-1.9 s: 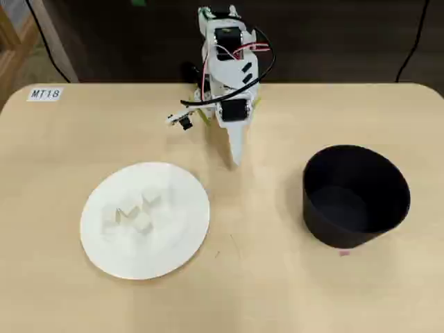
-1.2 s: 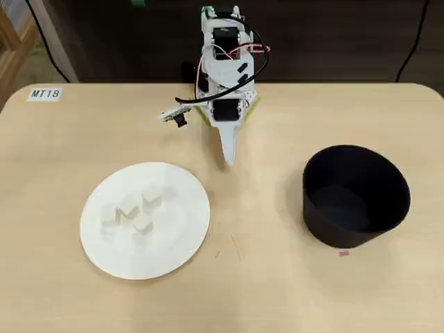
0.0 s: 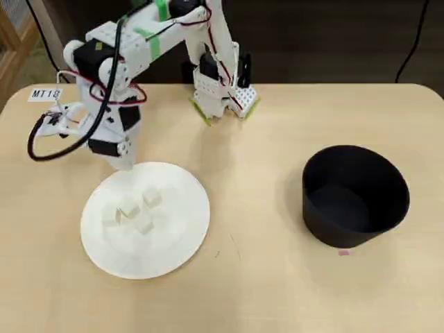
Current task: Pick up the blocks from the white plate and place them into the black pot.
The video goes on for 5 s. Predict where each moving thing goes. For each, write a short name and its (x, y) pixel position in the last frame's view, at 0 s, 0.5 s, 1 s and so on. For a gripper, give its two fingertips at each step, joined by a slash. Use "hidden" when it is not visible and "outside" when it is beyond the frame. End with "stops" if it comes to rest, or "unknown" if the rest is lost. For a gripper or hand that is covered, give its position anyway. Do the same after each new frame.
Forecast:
small white cube: (111, 216) (111, 216) (111, 216) (111, 216) (110, 213) (106, 208) (307, 155) (346, 153) (348, 169) (353, 187) (359, 204)
gripper: (129, 167)/(129, 167) (114, 186)/(114, 187) (111, 193)/(97, 231) (118, 200)/(107, 235) (118, 207)/(113, 218) (108, 208)/(103, 219) (318, 168)/(327, 173) (343, 152)/(353, 155) (339, 173)/(366, 183) (315, 173)/(316, 173) (196, 181)/(196, 181)

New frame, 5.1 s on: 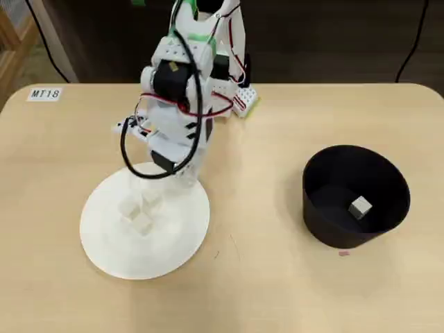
small white cube: (143, 223) (143, 223) (153, 219) (202, 195) (251, 171) (304, 154) (350, 167) (359, 196) (359, 219) stops
gripper: (189, 184)/(189, 184) (159, 202)/(139, 221) (153, 210)/(128, 236) (151, 217)/(143, 225) (140, 219)/(133, 228) (327, 150)/(335, 150) (349, 170)/(358, 169) (353, 168)/(382, 167) (245, 161)/(245, 161) (170, 167)/(170, 167) (150, 179)/(132, 197)

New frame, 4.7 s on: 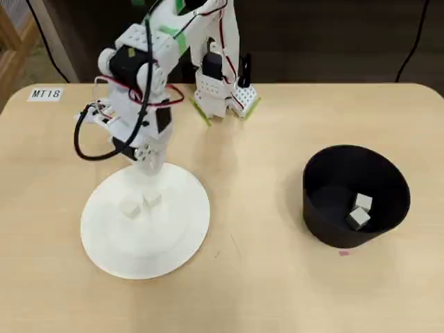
small white cube: (359, 219) (359, 219) (359, 219) (359, 219) (359, 219) (359, 219) (359, 219) (357, 217) (349, 213) stops
small white cube: (130, 208) (130, 208) (130, 208) (130, 210) (140, 215) (275, 188) (363, 172) (359, 187) (332, 225) stops
gripper: (153, 172)/(152, 174) (143, 186)/(122, 209) (140, 188)/(117, 214) (137, 203)/(129, 212) (117, 219)/(109, 227) (280, 190)/(282, 194) (367, 173)/(378, 172) (363, 178)/(397, 173) (328, 174)/(331, 175) (193, 168)/(193, 168) (153, 185)/(153, 185)

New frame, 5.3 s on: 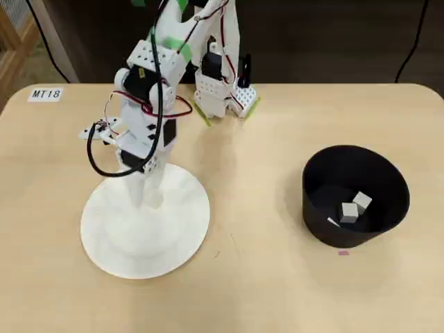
small white cube: (349, 213) (349, 213) (349, 213) (349, 213) (349, 213) (349, 213) (349, 213) (349, 213) (356, 223) stops
small white cube: (153, 198) (153, 198) (153, 198) (220, 181) (287, 163) (343, 153) (349, 167) (340, 183) (349, 206) (350, 211) (350, 211)
gripper: (153, 188)/(139, 203) (158, 187)/(136, 216) (157, 197)/(151, 205) (144, 203)/(137, 209) (309, 158)/(314, 156) (343, 161)/(351, 159) (349, 175)/(359, 173) (335, 184)/(357, 187) (319, 178)/(323, 179) (245, 133)/(245, 133) (243, 124)/(243, 124)

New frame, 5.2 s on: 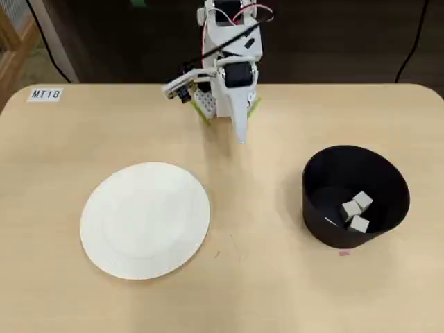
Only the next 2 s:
gripper: (240, 144)/(240, 144) (242, 160)/(242, 160) stops

